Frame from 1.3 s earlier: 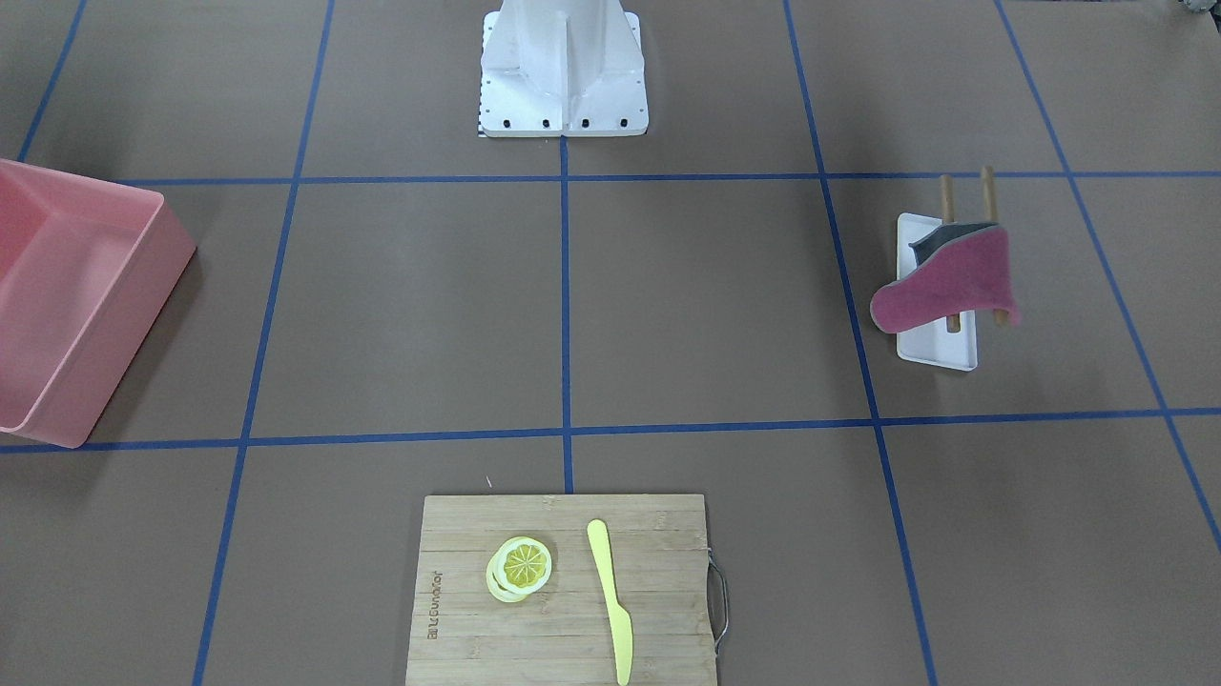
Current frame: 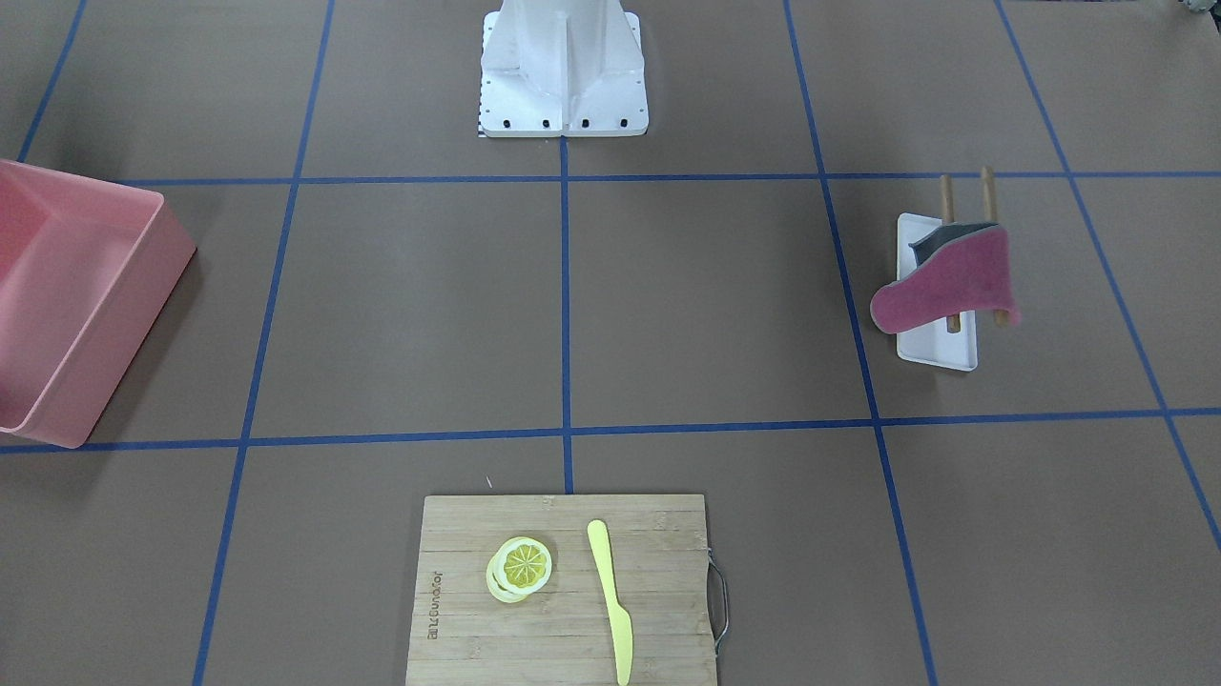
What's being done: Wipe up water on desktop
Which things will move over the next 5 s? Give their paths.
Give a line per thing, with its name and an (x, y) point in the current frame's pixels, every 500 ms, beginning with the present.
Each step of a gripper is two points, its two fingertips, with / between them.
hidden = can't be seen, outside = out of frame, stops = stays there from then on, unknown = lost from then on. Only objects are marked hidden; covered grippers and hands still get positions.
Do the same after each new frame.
pink and grey cloth: (948, 278) (948, 278) (948, 278) (948, 278) (948, 278) (948, 278) (944, 280) (926, 288) (874, 284) (790, 269) (706, 254)
left gripper: outside outside outside outside outside outside outside (25, 299)/(124, 257) (131, 287)/(224, 247) (337, 263)/(418, 226) (542, 240)/(612, 205)
right gripper: outside outside outside (1003, 279)/(1040, 297) (1003, 281)/(1028, 295) (1002, 284)/(1016, 293) (995, 284)/(1001, 290) (967, 276)/(974, 282) (912, 264)/(920, 270) (831, 248)/(840, 255) (750, 232)/(759, 239)

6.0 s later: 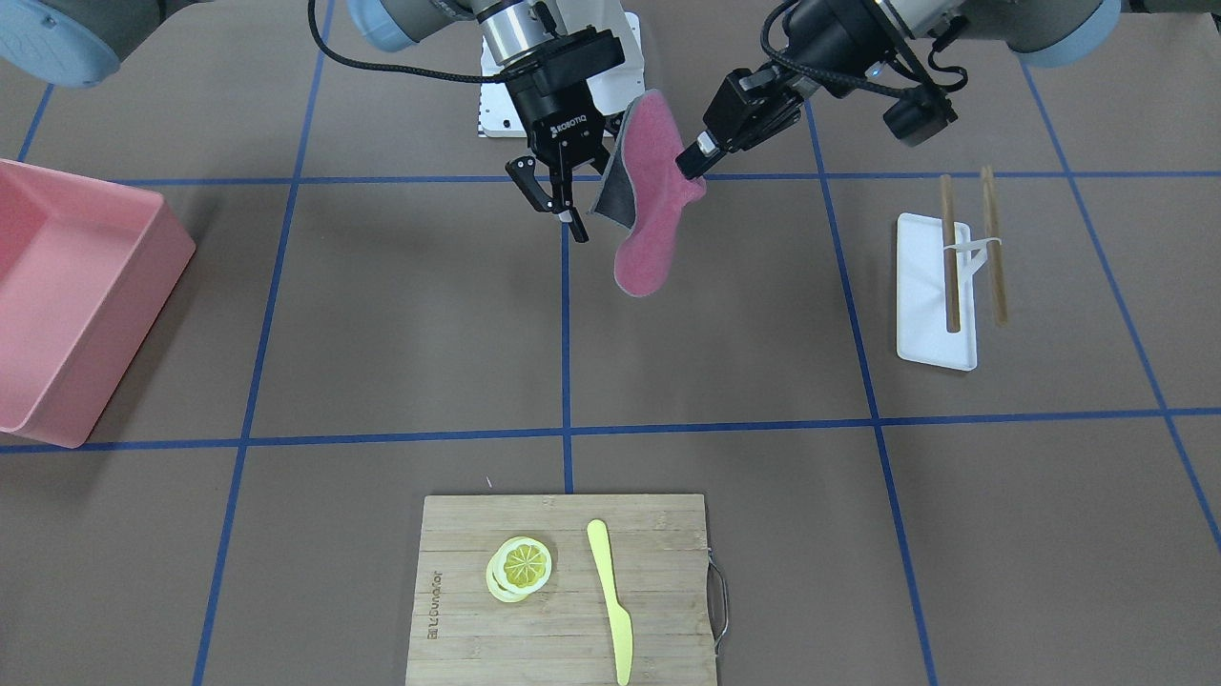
pink and grey cloth: (647, 192) (629, 217) (611, 243) (563, 266) (469, 287) (376, 308) (381, 309) (466, 296) (547, 285) (456, 272) (355, 260)
left gripper: (582, 238)/(626, 202) (563, 232)/(595, 206) (545, 226)/(564, 209) (500, 228)/(511, 218) (416, 240)/(427, 233) (331, 252)/(343, 248) (380, 251)/(393, 249) (470, 246)/(484, 243) (524, 242)/(537, 238) (413, 237)/(425, 234) (292, 231)/(303, 229)
right gripper: (683, 166)/(691, 173) (740, 186)/(766, 198) (796, 206)/(841, 222) (830, 217)/(885, 236) outside outside outside outside outside outside outside

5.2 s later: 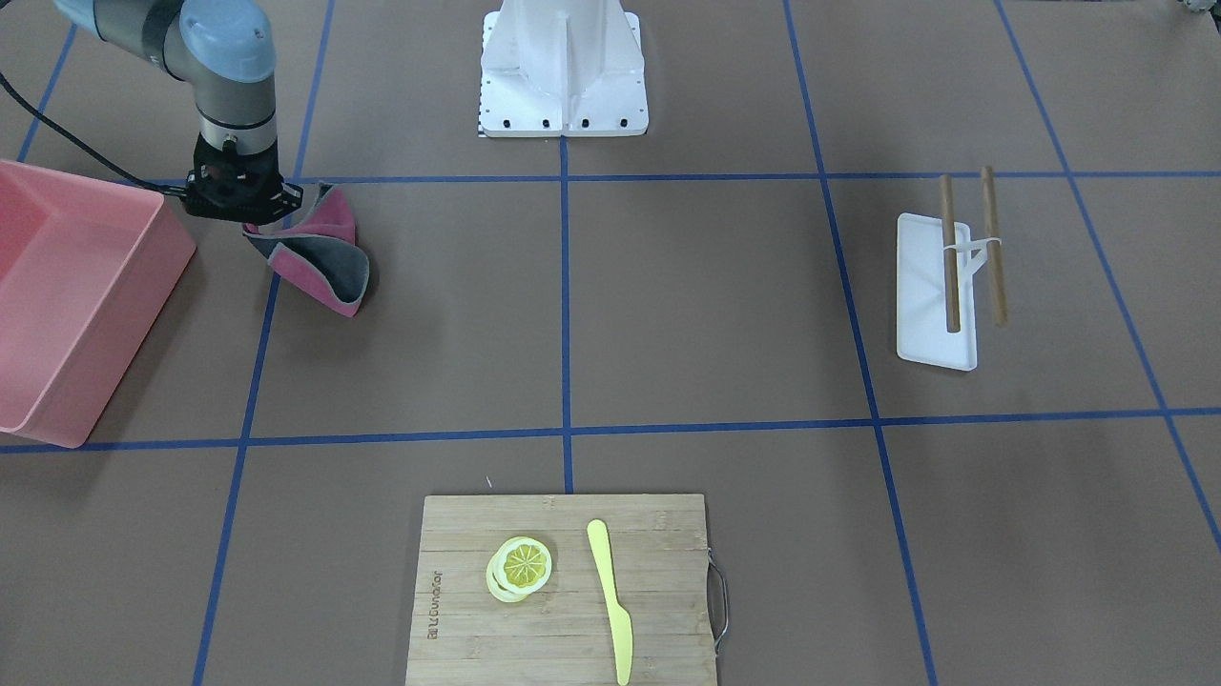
pink and grey cloth: (319, 255) (451, 258) (540, 261) (514, 268) (369, 254) (200, 237) (52, 204) (53, 246) (59, 282) stops
left gripper: (248, 229)/(259, 227) (441, 226)/(453, 225) (567, 221)/(578, 219) (513, 205)/(524, 203) (337, 183)/(350, 181) (137, 160)/(152, 158) outside outside outside outside outside

